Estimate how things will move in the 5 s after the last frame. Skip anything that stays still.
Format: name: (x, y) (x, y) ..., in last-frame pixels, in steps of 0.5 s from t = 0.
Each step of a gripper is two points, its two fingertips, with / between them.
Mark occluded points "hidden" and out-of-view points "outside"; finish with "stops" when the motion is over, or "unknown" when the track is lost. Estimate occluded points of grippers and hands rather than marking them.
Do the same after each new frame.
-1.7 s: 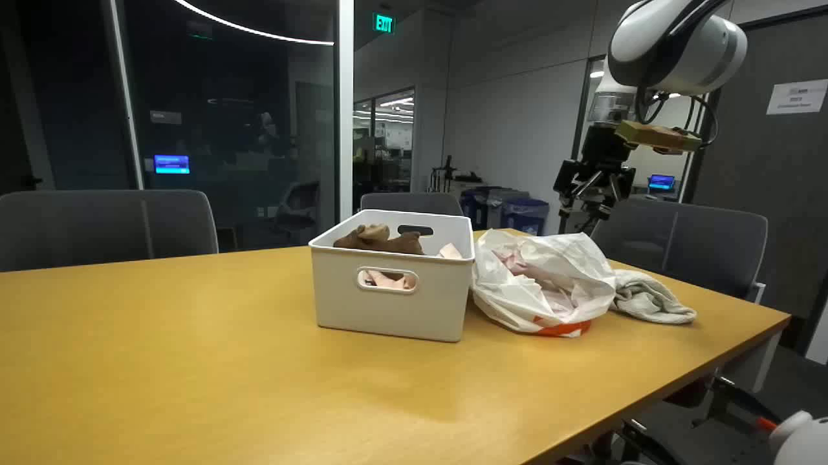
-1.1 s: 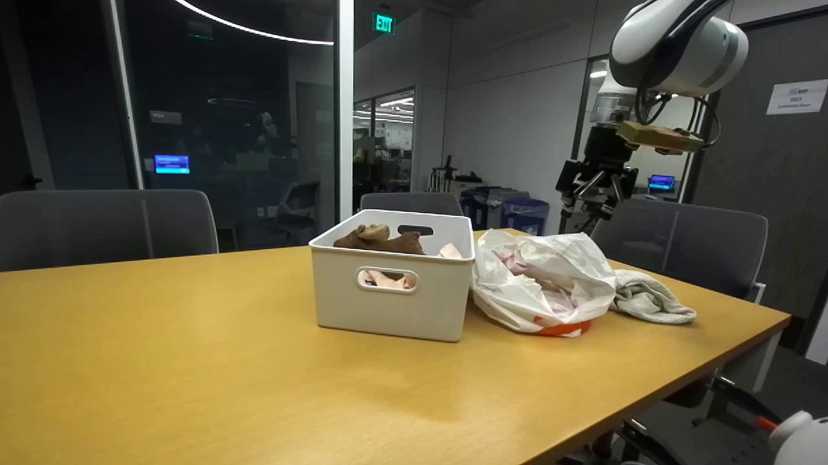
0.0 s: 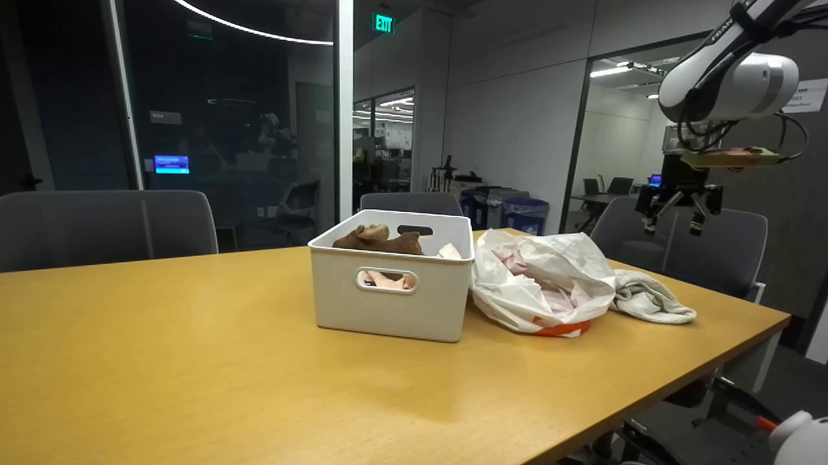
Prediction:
light grey towel: (647, 296) (647, 296) (647, 296) (647, 295) (647, 295) (648, 294) (640, 277) (621, 237) (602, 198) (599, 192) (608, 220)
gripper: (695, 235)/(653, 236) (710, 235)/(668, 237) (701, 257)/(667, 259) (674, 281)/(653, 285) (655, 291)/(642, 297) (659, 298)/(654, 300) (653, 285)/(651, 285) (639, 247)/(636, 249) (619, 189)/(616, 192) (615, 156)/(611, 159) (624, 210)/(620, 212)

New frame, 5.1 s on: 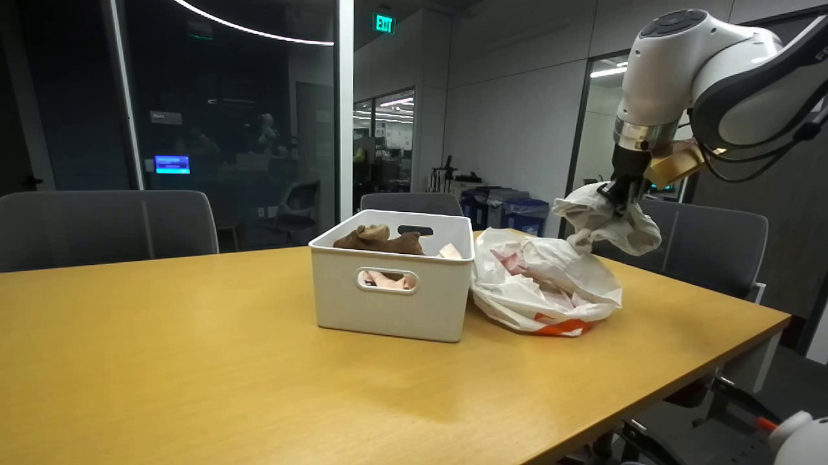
light grey towel: (607, 220) (586, 209) (560, 199) (573, 233) (580, 266) (560, 276) (545, 275) stops
gripper: (623, 210)/(618, 212) (603, 199)/(599, 202) (582, 190)/(578, 192) (595, 209)/(591, 211) (598, 254)/(594, 256) (581, 273)/(578, 275) (555, 272)/(552, 273) (577, 269)/(564, 274) (584, 258)/(564, 264) (604, 262)/(582, 268) (560, 263)/(546, 274)

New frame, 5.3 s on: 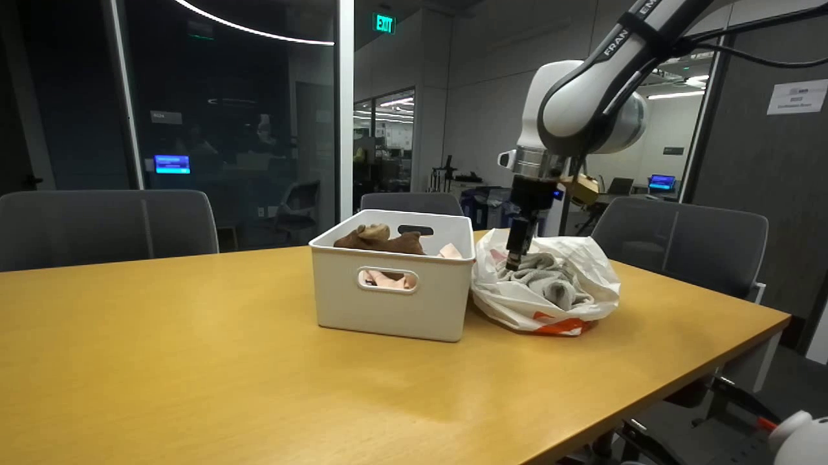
brown plush animal: (382, 247) (382, 247) (382, 247) (382, 247) (382, 247) (382, 250) (382, 244) (394, 196) (459, 162) (520, 179) (559, 226)
gripper: (522, 255)/(514, 270) (485, 221)/(485, 240) (459, 215)/(462, 235) (430, 230)/(436, 251) (403, 232)/(403, 249) (405, 253)/(403, 261) (400, 249)/(399, 251) (409, 195)/(408, 199) (476, 158)/(474, 162) (550, 181)/(547, 186) (580, 226)/(577, 230)

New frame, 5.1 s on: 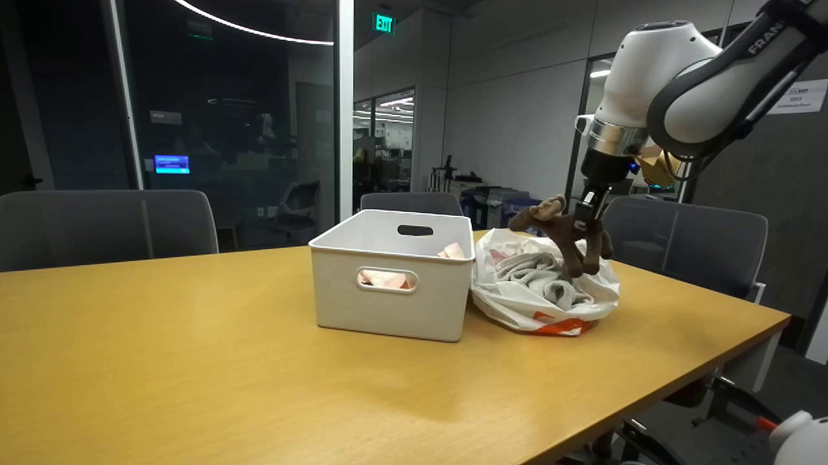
brown plush animal: (564, 232) (540, 261) (530, 257) (534, 260) (537, 262) stops
peach cloth: (409, 274) (409, 274) (409, 274) (409, 274) (409, 274) (409, 274) (409, 274) (409, 274) (409, 274) (406, 272) (390, 273)
gripper: (581, 229)/(579, 233) (553, 261)/(551, 264) (545, 256)/(543, 258) (560, 273)/(558, 275) (559, 266)/(552, 272) (554, 234)/(542, 244) (518, 207)/(510, 220) (475, 223)/(474, 236) (459, 245)/(457, 258) (454, 252)/(451, 262) (444, 253)/(442, 262)

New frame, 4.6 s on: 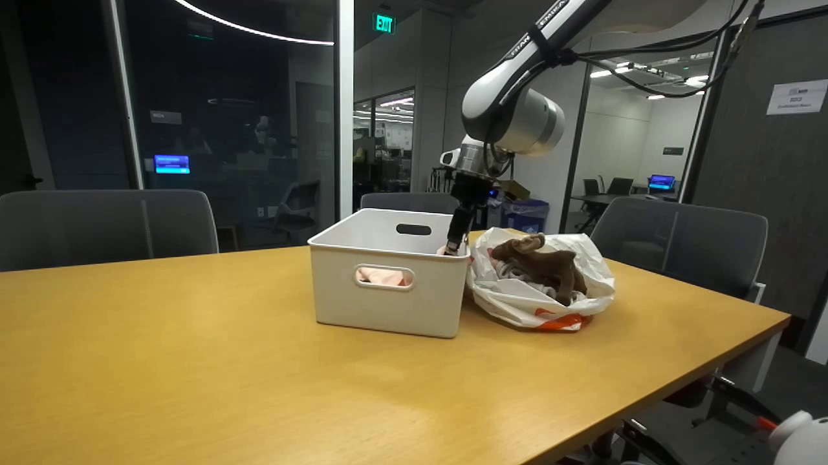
peach cloth: (405, 271) (387, 274) (382, 275) (382, 276) (383, 277) (384, 276) (392, 265) (415, 228) (450, 173) (484, 117) (510, 167)
white plastic bin: (391, 273) (374, 274) stops
gripper: (453, 252)/(450, 261) (441, 254)/(439, 263) (422, 235)/(424, 252) (424, 239)/(426, 256) (428, 268)/(428, 284) (426, 278)/(426, 285) (418, 254)/(418, 257) (414, 187)/(413, 190) (433, 83)/(432, 87) outside outside

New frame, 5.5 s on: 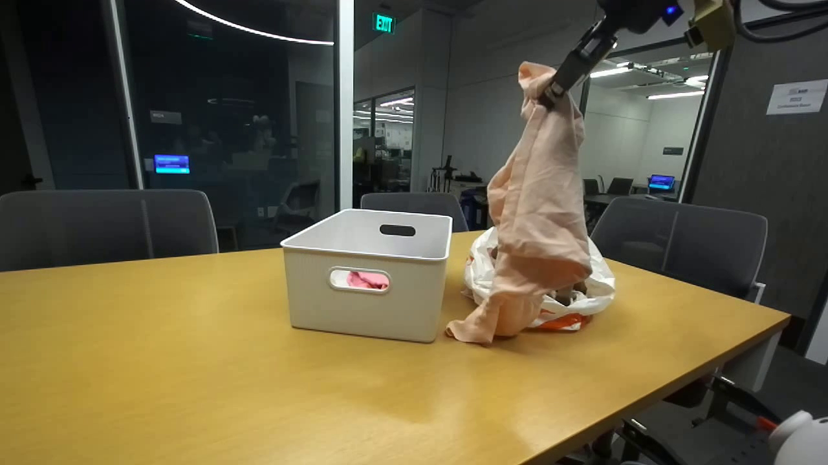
peach cloth: (533, 220) (526, 272) (529, 320) (528, 333) (526, 338) (523, 343) (521, 347) (519, 344) (514, 322) (508, 295) (502, 268)
gripper: (546, 101)/(544, 104) (532, 185)/(531, 187) (532, 258)/(533, 259) (512, 276)/(514, 277) (511, 283)/(516, 288) (523, 294)/(530, 299) (523, 323)/(526, 332) (528, 341)/(523, 352) (520, 338)/(516, 342) (513, 305)/(510, 305) (507, 262)/(504, 262)

